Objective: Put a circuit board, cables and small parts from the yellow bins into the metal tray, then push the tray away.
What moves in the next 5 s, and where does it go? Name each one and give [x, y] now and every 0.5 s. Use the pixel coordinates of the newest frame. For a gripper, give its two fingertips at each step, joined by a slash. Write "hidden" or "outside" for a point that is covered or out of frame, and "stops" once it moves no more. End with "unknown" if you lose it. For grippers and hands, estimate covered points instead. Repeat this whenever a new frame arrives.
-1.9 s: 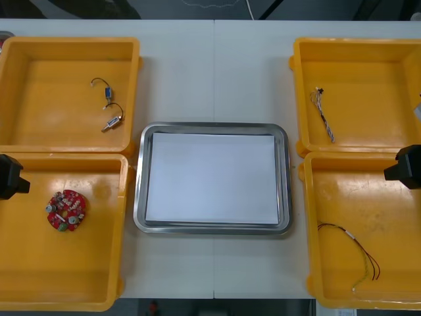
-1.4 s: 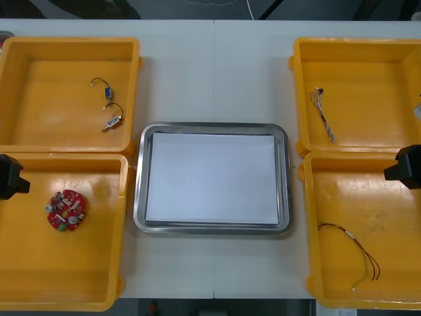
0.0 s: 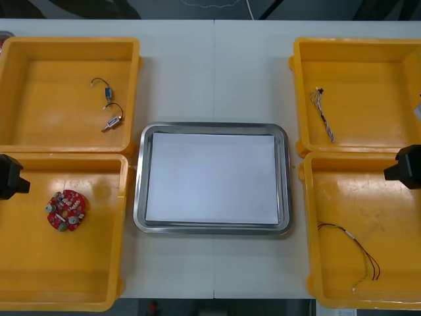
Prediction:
red, black and yellow cable: [355, 248] [355, 248] [355, 248] [355, 248] [355, 248] [355, 248] [355, 248] [355, 248] [355, 248] [355, 248] [362, 240]
robot's left gripper: [25, 189]/outside [25, 189]/outside [25, 189]/outside [25, 189]/outside [25, 195]/outside [44, 205]/[24, 195] [67, 221]/[49, 209] [77, 230]/[61, 218] [85, 231]/[69, 220] [86, 230]/[71, 218] [81, 225]/[77, 222]
robot's right gripper: [386, 176]/[410, 175] [386, 176]/[410, 175] [386, 176]/[410, 175] [386, 176]/[410, 176] [387, 189]/[412, 189] [385, 228]/[409, 223] [363, 238]/[382, 228] [341, 244]/[358, 233] [341, 244]/[357, 232] [343, 244]/[357, 233] [352, 242]/[352, 242]

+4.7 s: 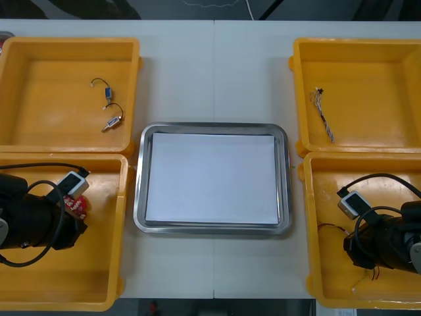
round red circuit board: [67, 210] [63, 202] [58, 193] [74, 187] [122, 185] [169, 183] [173, 189] stops
red, black and yellow cable: [355, 248] [367, 236] [378, 224] [388, 208] [395, 188] [403, 168] [400, 164] [396, 163] [374, 161] [324, 160] [290, 171]
robot's left gripper: [84, 228]/[73, 220] [79, 227]/[74, 223] [58, 219]/[53, 215] [84, 198]/[79, 193] [151, 198]/[147, 192] [177, 200]/[173, 195] [182, 203]/[178, 198] [185, 211]/[173, 194] [172, 188]/[158, 171] [130, 139]/[110, 127] [90, 107]/[67, 103]
robot's right gripper: [349, 239]/[351, 237] [356, 240]/[356, 240] [381, 227]/[382, 227] [409, 203]/[409, 203] outside [418, 165]/[419, 165] [415, 161]/[415, 161] [415, 162]/[415, 161] [391, 156]/[391, 156] [325, 150]/[325, 149] [271, 151]/[271, 150]

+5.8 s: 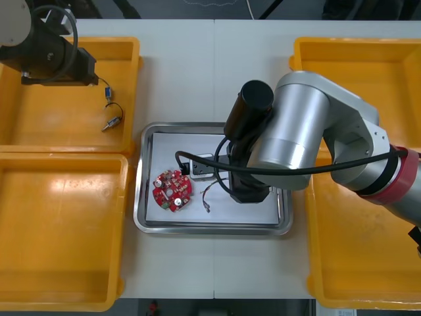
red, black and yellow cable: [237, 188] [238, 199] stops
small blue solenoid: [107, 92] [107, 92] hidden hidden [103, 93] [104, 89] hidden hidden hidden hidden [173, 148]
robot's left gripper: [96, 82]/[75, 83] [113, 90]/[94, 90] [118, 91]/[100, 92] [122, 95]/[104, 95] [114, 96]/[108, 96] [108, 90]/[102, 90] [133, 99]/[126, 99] [164, 138]/[158, 135] [176, 145]/[170, 142] [180, 152]/[168, 146] [178, 147]/[160, 139]
robot's right gripper: [236, 179]/[236, 178] [236, 191]/[236, 191] [236, 198]/[235, 189] [233, 200]/[231, 179] [264, 176]/[265, 152] [280, 124]/[288, 99] [342, 89]/[359, 66] [372, 93]/[393, 76] [354, 117]/[377, 111] [337, 125]/[358, 121] [324, 124]/[344, 121]

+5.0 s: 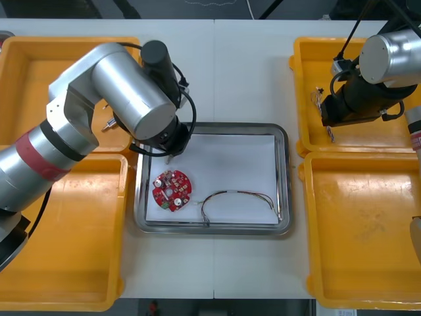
small silver solenoid: [114, 120] [114, 120] [114, 120] [114, 120] [114, 120] [114, 120] [115, 122] [115, 122] [111, 120] [103, 114] [96, 111]
black and white twisted cable: [322, 113] [322, 113] [322, 113] [326, 111] [338, 98] [341, 81] [304, 87] [259, 117] [236, 139] [233, 153] [232, 158]
robot's left gripper: [178, 147]/[160, 139] [160, 119]/[139, 114] [121, 110]/[105, 99] [104, 107]/[96, 90] [109, 110]/[99, 96] [117, 121]/[107, 107] [123, 128]/[113, 115] [124, 129]/[115, 117] [118, 125]/[115, 120] [105, 119]/[102, 115] [105, 114]/[99, 111]
robot's right gripper: [324, 124]/[344, 121] [320, 123]/[339, 122] [318, 126]/[337, 126] [326, 125]/[326, 126] [338, 125]/[338, 125] [344, 88]/[344, 88] [309, 86]/[309, 86] [266, 128]/[266, 128] [238, 139]/[238, 139] [244, 153]/[244, 152] [239, 167]/[239, 154]

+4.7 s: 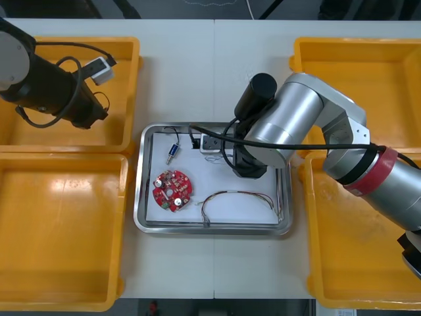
small silver solenoid: [100, 111] [93, 111] [98, 111] [104, 111] hidden [185, 149] hidden hidden [193, 154] stops
robot's left gripper: [106, 116]/[103, 111] [100, 111]/[95, 108] [104, 112]/[98, 109] [112, 110]/[106, 107] [151, 133]/[144, 131] [186, 146]/[179, 144] [199, 152]/[193, 150] [202, 155]/[189, 150] [195, 153]/[175, 146] [151, 129]/[128, 125] [81, 122]/[57, 121]
robot's right gripper: [240, 157]/[240, 157] [240, 170]/[240, 150] [254, 165]/[255, 144] [276, 141]/[285, 118] [294, 137]/[315, 124] [341, 147]/[365, 142] [391, 163]/[417, 164] [395, 195]/outside [395, 197]/[420, 200] [394, 198]/[420, 200] [372, 188]/[397, 185]

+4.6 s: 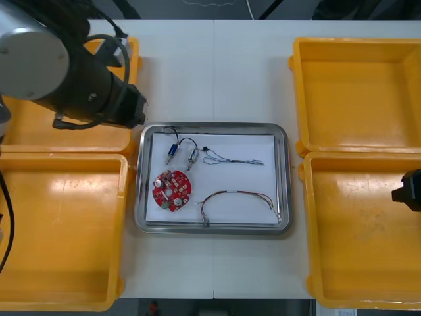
round red circuit board: [172, 190] [172, 190] [172, 190] [172, 190] [172, 190] [172, 190] [172, 190] [172, 191] [169, 188] [169, 171] [171, 149]
red, black and yellow cable: [238, 200] [238, 200] [238, 200] [238, 200] [238, 200] [238, 200] [238, 200] [238, 200] [236, 195] [234, 176] [235, 159]
small blue solenoid: [173, 148] [173, 148] [173, 148] [173, 148] [173, 148] [173, 148] [173, 148] [172, 149] [168, 147] [168, 131] [174, 112]
small silver solenoid: [193, 154] [193, 154] [193, 154] [193, 154] [193, 154] [193, 154] [193, 154] [192, 154] [189, 152] [188, 136] [192, 117]
black and white twisted cable: [231, 159] [231, 159] [231, 159] [231, 159] [231, 159] [231, 159] [231, 159] [230, 158] [226, 154] [224, 143] hidden
metal tray with white liner: [213, 178] [213, 178] [213, 178] [213, 178] [213, 178] [213, 178] [213, 178] [213, 178] [210, 174] [209, 157] [211, 138]
robot's left gripper: [140, 121]/[117, 118] [69, 130]/[45, 129] [31, 156]/[6, 157] [21, 183]/outside [19, 193]/outside stops
robot's right gripper: [394, 197]/[419, 199] [358, 185]/[381, 180] [294, 188]/[311, 172] [238, 224]/[249, 199] [216, 240]/[218, 215] [209, 246]/[209, 222] [211, 241]/[211, 218] [215, 242]/[214, 219] [213, 231]/[213, 224] [212, 211]/[212, 204] [210, 183]/[211, 177]

